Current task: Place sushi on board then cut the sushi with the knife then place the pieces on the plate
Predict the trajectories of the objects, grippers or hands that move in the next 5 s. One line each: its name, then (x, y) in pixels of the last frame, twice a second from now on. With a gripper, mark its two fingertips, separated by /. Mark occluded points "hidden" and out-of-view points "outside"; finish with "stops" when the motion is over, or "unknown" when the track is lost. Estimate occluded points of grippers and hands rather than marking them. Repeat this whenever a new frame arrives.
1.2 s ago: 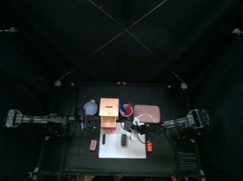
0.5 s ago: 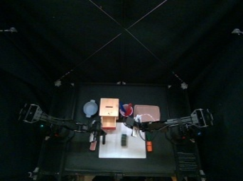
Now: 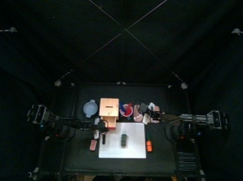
wooden drawer with red front: (109, 122) (109, 119) (109, 117) stops
left gripper: (109, 130)/(108, 131) (110, 123)/(109, 125) (109, 121)/(109, 123) (108, 118)/(108, 120) (107, 115)/(107, 116) (105, 112)/(105, 114) (104, 112)/(104, 113) stops
right gripper: (139, 109)/(136, 114) (139, 111)/(137, 116) (138, 109)/(136, 116) (136, 107)/(134, 114) (132, 103)/(132, 110) (129, 100)/(129, 107) (127, 102)/(128, 108) (128, 103)/(129, 107) (128, 104)/(129, 107) (129, 105)/(129, 106) (133, 104)/(133, 106)

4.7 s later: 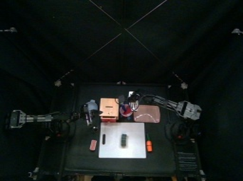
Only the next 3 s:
red plastic knife: (128, 109) (131, 108) (128, 112) (128, 118) (126, 120) (125, 121) (124, 122)
left gripper: (103, 111)/(103, 113) (103, 111)/(103, 113) (106, 115)/(106, 116) (111, 116)/(112, 124) (114, 118)/(114, 124) (116, 119)/(116, 123) (117, 121)/(117, 124)
right gripper: (129, 105)/(129, 106) (135, 104)/(135, 106) (134, 111)/(134, 113) (135, 118)/(135, 119) (134, 120)/(134, 121) (132, 121)/(132, 122) (131, 121)/(131, 122)

